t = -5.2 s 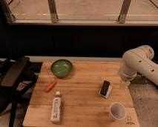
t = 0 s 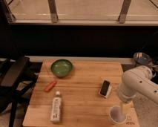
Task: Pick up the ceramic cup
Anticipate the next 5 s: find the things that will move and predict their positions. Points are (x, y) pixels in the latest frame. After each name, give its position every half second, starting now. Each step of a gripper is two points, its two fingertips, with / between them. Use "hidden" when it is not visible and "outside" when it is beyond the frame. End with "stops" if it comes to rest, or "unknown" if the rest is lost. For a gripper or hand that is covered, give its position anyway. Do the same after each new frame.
white ceramic cup: (117, 115) (116, 114) (115, 113) (114, 112) (113, 111) (112, 109) (110, 108) (109, 107) (108, 106) (107, 105) (106, 104)
robot's right gripper: (123, 115)/(113, 94) (120, 114)/(110, 94) (119, 115)/(109, 95) (117, 114)/(107, 96) (116, 114)/(106, 96) (114, 114)/(105, 96) (112, 112)/(106, 99) (110, 109)/(107, 103) (107, 105)/(104, 99) (105, 102)/(102, 97) (104, 101)/(100, 95)

